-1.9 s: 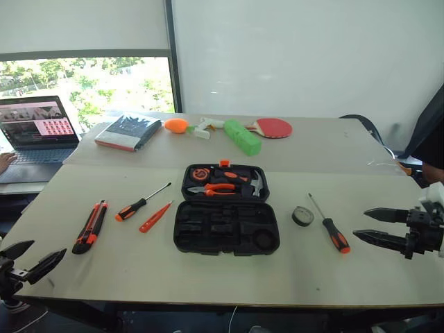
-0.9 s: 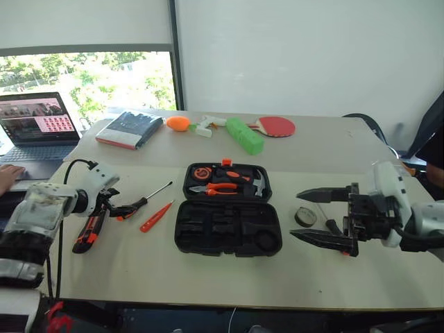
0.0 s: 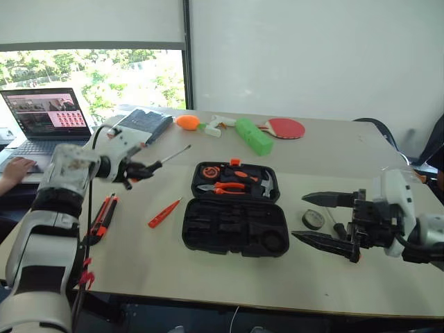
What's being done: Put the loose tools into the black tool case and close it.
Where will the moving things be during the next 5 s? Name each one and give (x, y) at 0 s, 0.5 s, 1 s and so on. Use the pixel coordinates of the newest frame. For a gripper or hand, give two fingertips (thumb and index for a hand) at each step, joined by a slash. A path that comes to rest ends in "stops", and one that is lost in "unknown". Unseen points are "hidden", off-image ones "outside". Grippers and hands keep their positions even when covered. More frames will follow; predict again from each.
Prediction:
black and orange flathead screwdriver: (157, 165) (223, 191) (219, 207) (223, 205) (222, 205) (223, 205) (224, 206) (224, 207) (219, 207) stops
left gripper: (147, 167)/(153, 175) (210, 186)/(214, 195) (204, 204)/(208, 212) (208, 200)/(210, 216) (217, 201)/(219, 208) (220, 202)/(223, 206) (223, 205)/(226, 209) (233, 185)/(231, 199) (234, 162)/(227, 189) (231, 170)/(225, 200) (228, 173)/(221, 202)
right gripper: (301, 198)/(291, 232) (312, 211)/(298, 239) (316, 209)/(298, 236) (316, 207)/(298, 234) (315, 207)/(297, 234) (315, 210)/(296, 236) (317, 212)/(298, 237) (362, 231)/(336, 249) (424, 268)/(389, 275) (371, 241)/(344, 247) (358, 236)/(344, 239)
human hand: (19, 160)/(35, 162) (10, 164)/(25, 163) (13, 167)/(30, 166) (16, 167)/(33, 166) (16, 166)/(32, 166) (15, 163)/(32, 162) (15, 156)/(33, 155) (14, 151)/(31, 150) (3, 169)/(17, 170) outside outside

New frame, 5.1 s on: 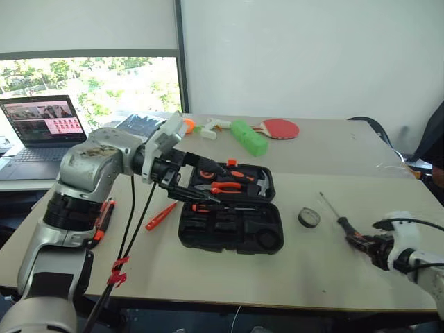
black and orange Phillips screwdriver: (345, 225) (261, 198) (254, 206) (247, 213) (246, 214) (245, 214) (243, 214) (243, 215) (244, 216) stops
left gripper: (228, 173)/(221, 202) (197, 178)/(192, 207) (190, 180)/(187, 210) (182, 181)/(182, 212) (186, 180)/(187, 210) (186, 180)/(187, 210) (187, 180)/(187, 210) (187, 180)/(188, 211) (190, 182)/(191, 212) (162, 188)/(172, 212) (95, 220)/(115, 238)
right gripper: (358, 236)/(346, 238) (282, 199)/(277, 212) (273, 203)/(270, 215) (264, 207)/(263, 219) (259, 194)/(254, 216) (246, 208)/(244, 212) (241, 212)/(240, 216) (240, 212)/(239, 216) (242, 206)/(240, 210) (243, 183)/(241, 191) (250, 185)/(252, 219)

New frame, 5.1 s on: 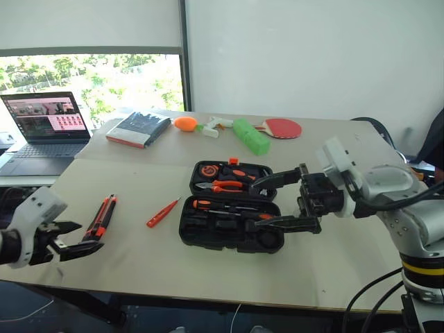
orange voltage tester pen: (162, 214) (161, 214) (161, 214) (161, 213) (158, 200) (186, 197) (209, 213) (213, 217) stops
left gripper: (82, 226)/(104, 243) (138, 198)/(154, 215) (157, 198)/(168, 217) (158, 208)/(164, 217) (153, 197)/(158, 204) (179, 192)/(183, 200) (201, 209)/(204, 217) (205, 213)/(208, 221) (205, 213)/(208, 222) (205, 210)/(208, 217) (207, 205)/(210, 210)
right gripper: (252, 185)/(255, 224) (244, 195)/(242, 238) (242, 200)/(234, 242) (241, 201)/(229, 242) (245, 202)/(234, 241) (260, 205)/(247, 240) (265, 208)/(251, 241) (265, 208)/(251, 241) (265, 207)/(250, 239) stops

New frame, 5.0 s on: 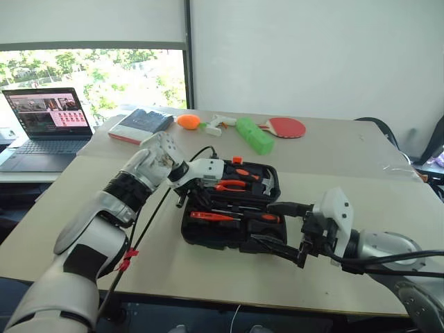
orange and black utility knife: (103, 219) (102, 219) (103, 219) (104, 219) (104, 219) (103, 219) (102, 219) (102, 219) (105, 218) (148, 222) (192, 226)
left gripper: (207, 205)/(210, 210) (209, 208)/(212, 212) (209, 212)/(212, 216) (210, 213)/(213, 217) (179, 213)/(185, 217) (126, 213)/(138, 218) (89, 211)/(104, 218) (105, 208)/(117, 219) (108, 212)/(117, 219) (147, 216)/(154, 224) (187, 221)/(191, 230)
right gripper: (266, 206)/(250, 236) (267, 206)/(251, 235) (267, 205)/(251, 234) (267, 205)/(251, 234) (261, 202)/(247, 232) (252, 197)/(241, 228) (243, 194)/(235, 226) (239, 195)/(230, 227) (243, 196)/(232, 228) (251, 200)/(238, 231) (259, 204)/(243, 234)

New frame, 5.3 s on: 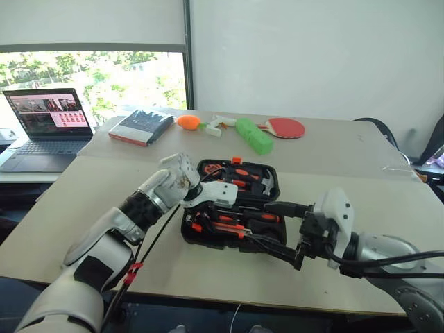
left gripper: (210, 224)/(213, 233) (215, 227)/(217, 237) (217, 216)/(215, 239) (215, 219)/(218, 223) (219, 222)/(221, 227) (221, 225)/(224, 230) (222, 231)/(224, 235) (221, 235)/(224, 240) (226, 201)/(227, 209) (209, 173)/(210, 196) (208, 169)/(211, 200)
right gripper: (264, 206)/(246, 235) (264, 202)/(248, 232) (264, 202)/(247, 231) (263, 202)/(246, 232) (262, 203)/(246, 232) (262, 204)/(246, 233) (262, 204)/(247, 233) (263, 204)/(247, 233) (301, 214)/(281, 237) (371, 224)/(346, 244) (330, 215)/(315, 232)

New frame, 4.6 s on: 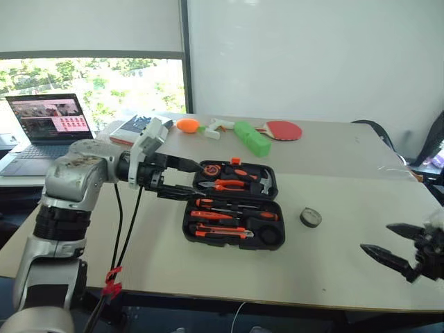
black and orange flathead screwdriver: (223, 205) (225, 205) (223, 205) (223, 205) (225, 205) (225, 205) (225, 205) (225, 206) (225, 212) (222, 226) (223, 226)
black and orange Phillips screwdriver: (249, 214) (253, 214) (250, 214) (250, 214) (252, 214) (251, 214) (251, 214) (252, 215) (253, 221) (252, 238) (253, 238)
orange voltage tester pen: (214, 216) (216, 216) (214, 216) (214, 216) (216, 216) (215, 216) (216, 216) (216, 217) (216, 224) (212, 239) (212, 240)
orange and black utility knife: (221, 232) (223, 232) (221, 232) (221, 232) (222, 232) (221, 232) (222, 232) (222, 234) (223, 241) (219, 260) (219, 260)
roll of black tape: (311, 218) (315, 220) (313, 219) (286, 213) (272, 226) (273, 234) (272, 236) (273, 237) (276, 243) (274, 265) (275, 265)
black tool case: (234, 207) (237, 207) (234, 207) (235, 207) (236, 207) (236, 207) (236, 207) (236, 208) (237, 212) (235, 228) (235, 229)
left gripper: (204, 169)/(206, 195) (209, 169)/(212, 202) (207, 169)/(211, 203) (209, 173)/(211, 206) (210, 175)/(213, 207) (210, 176)/(213, 208) (202, 187)/(203, 211) (192, 201)/(193, 214) (185, 219)/(185, 223) (176, 226)/(178, 232) (164, 198)/(176, 208)
right gripper: (386, 226)/(360, 246) (316, 212)/(303, 229) (310, 213)/(300, 225) (285, 212)/(277, 222) (269, 222)/(260, 238) (267, 226)/(259, 249) (272, 216)/(266, 240) (281, 219)/(278, 232) (289, 225)/(289, 230) (293, 240)/(291, 247) (305, 217)/(295, 230)

